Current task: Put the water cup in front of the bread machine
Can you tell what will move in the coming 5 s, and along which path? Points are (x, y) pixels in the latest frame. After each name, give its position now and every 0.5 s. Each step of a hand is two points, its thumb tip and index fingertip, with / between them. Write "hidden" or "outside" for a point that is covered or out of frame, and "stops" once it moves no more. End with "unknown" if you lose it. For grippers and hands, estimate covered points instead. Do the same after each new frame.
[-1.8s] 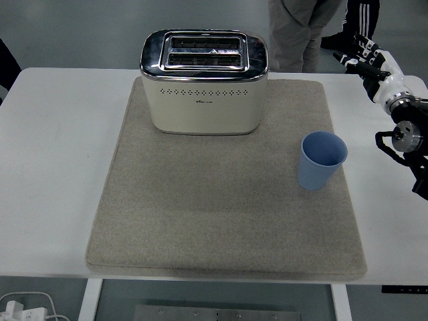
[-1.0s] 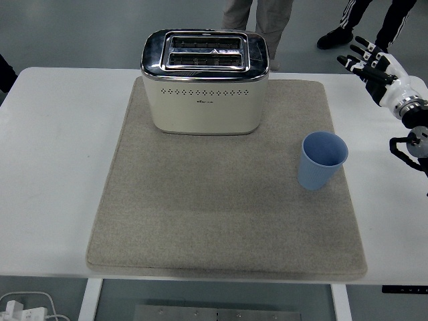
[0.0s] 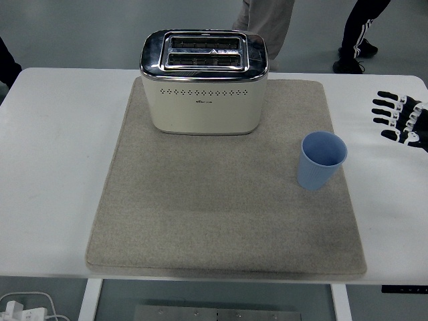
black and white robot hand: (382, 133)/(378, 93) (379, 167)/(371, 129) (363, 181)/(359, 142) (350, 179)/(347, 140) (337, 178)/(335, 136) (326, 175)/(327, 132) (316, 173)/(320, 133) (310, 174)/(315, 136) (309, 173)/(314, 137) (308, 175)/(313, 140) (305, 173)/(311, 139)

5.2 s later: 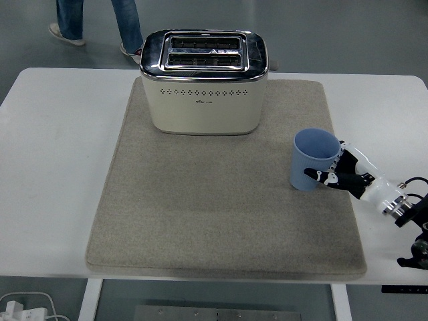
blue plastic cup: (314, 159) (291, 148) (274, 142) (250, 140) (234, 139) (223, 138) (210, 139) (203, 137) (195, 142) (203, 142) (206, 140)
black and white robot hand: (304, 171)/(310, 137) (281, 161)/(288, 127) (263, 155)/(271, 121) (240, 153)/(248, 119) (224, 154)/(230, 117) (214, 154)/(219, 116) (202, 155)/(206, 117) (193, 153)/(197, 115) (187, 157)/(190, 120) (194, 156)/(197, 120) (197, 154)/(201, 118)

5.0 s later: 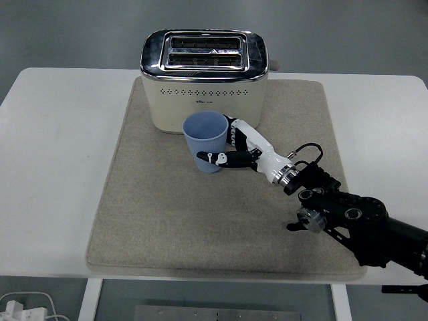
black and white robot hand: (197, 154)/(201, 118) (200, 158)/(206, 114) (204, 160)/(210, 115) (213, 161)/(218, 117) (233, 162)/(237, 120) (274, 153)/(278, 114) (330, 136)/(336, 97) (353, 112)/(364, 73) (312, 81)/(329, 47) (317, 70)/(337, 52) (328, 53)/(349, 44)
human hand: outside outside outside outside outside outside outside (10, 7)/(17, 14) (19, 27)/(27, 29) outside outside

